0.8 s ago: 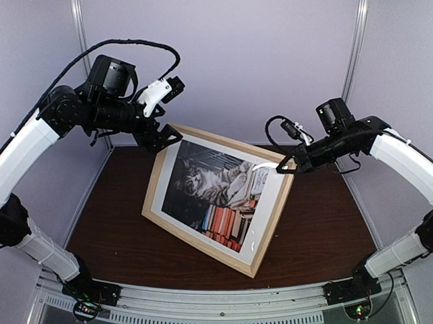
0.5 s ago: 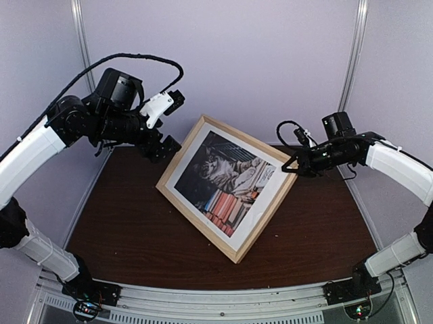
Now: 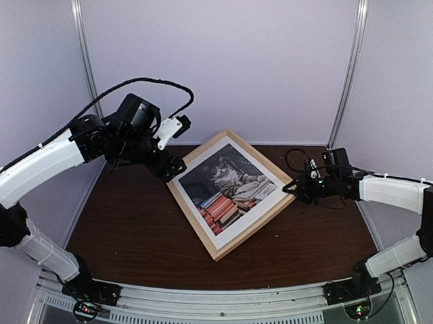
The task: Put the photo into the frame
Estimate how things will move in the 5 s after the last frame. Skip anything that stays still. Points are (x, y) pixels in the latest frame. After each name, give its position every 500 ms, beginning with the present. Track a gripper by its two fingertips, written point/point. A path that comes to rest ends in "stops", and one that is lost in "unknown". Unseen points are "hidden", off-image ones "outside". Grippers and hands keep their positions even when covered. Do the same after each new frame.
wooden picture frame with cat photo: (224, 186) (228, 186) (230, 188) (231, 189) (231, 191) (231, 191) (231, 191) (220, 195) (216, 196) stops
robot's left gripper: (165, 148)/(185, 168) (173, 154)/(192, 173) (173, 159)/(192, 178) (173, 162)/(192, 180) (170, 165)/(189, 183) (165, 179)/(186, 192) (161, 198)/(184, 206) (156, 211)/(179, 215) (142, 193)/(166, 196) (112, 164)/(138, 167) (106, 174)/(132, 180)
robot's right gripper: (285, 189)/(289, 193) (287, 202)/(291, 207) (286, 209)/(289, 215) (286, 211)/(292, 219) (289, 210)/(302, 221) (289, 214)/(307, 220) (279, 210)/(297, 213) (254, 229)/(273, 230) (271, 196)/(295, 195) (305, 168)/(332, 166) (314, 170)/(341, 168)

